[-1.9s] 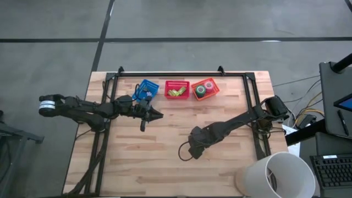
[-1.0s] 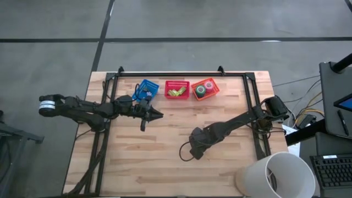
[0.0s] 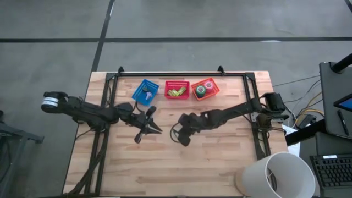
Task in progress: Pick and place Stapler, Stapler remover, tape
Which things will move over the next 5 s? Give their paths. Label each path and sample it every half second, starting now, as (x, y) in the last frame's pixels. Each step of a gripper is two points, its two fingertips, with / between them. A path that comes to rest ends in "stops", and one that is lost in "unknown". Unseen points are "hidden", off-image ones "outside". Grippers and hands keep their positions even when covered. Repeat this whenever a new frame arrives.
robot's left gripper: (162, 130)/(161, 132) (172, 134)/(170, 139) (173, 135)/(171, 140) (173, 133)/(172, 136) (172, 135)/(172, 135) (171, 135)/(171, 135) (170, 131)/(170, 131) (170, 135)/(170, 135) (177, 138)/(175, 142) (179, 138)/(178, 142) (179, 141)/(179, 141)
robot's right gripper: (179, 133)/(179, 133) (175, 131)/(175, 131) (174, 131)/(174, 131) (174, 132)/(174, 132) (174, 132)/(174, 132) (174, 133)/(174, 132) (173, 133)/(175, 128) (175, 134)/(177, 128) (184, 131)/(187, 126) (193, 124)/(193, 124) (197, 122)/(197, 122)

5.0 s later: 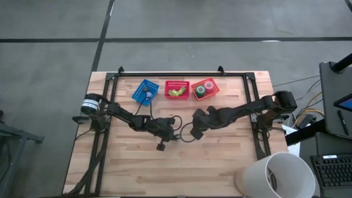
small light blue stapler: (177, 136) (171, 126) (165, 115) (151, 97) hidden hidden hidden (142, 95) stops
robot's left gripper: (179, 141)/(179, 141) (178, 139)/(178, 139) (172, 128)/(172, 128) (155, 98)/(155, 98) (145, 91)/(145, 91) (157, 99)/(158, 102) (159, 114)/(159, 114) (149, 113)/(149, 114) (142, 109)/(142, 110) (139, 110)/(139, 110) (139, 113)/(139, 113)
robot's right gripper: (197, 122)/(197, 122) (202, 121)/(202, 121) (202, 120)/(202, 120) (201, 121)/(201, 120) (200, 120)/(200, 120) (195, 119)/(195, 119) (198, 119)/(198, 119) (210, 116)/(210, 116) (216, 116)/(216, 116) (219, 114)/(219, 114) (222, 115)/(222, 115)

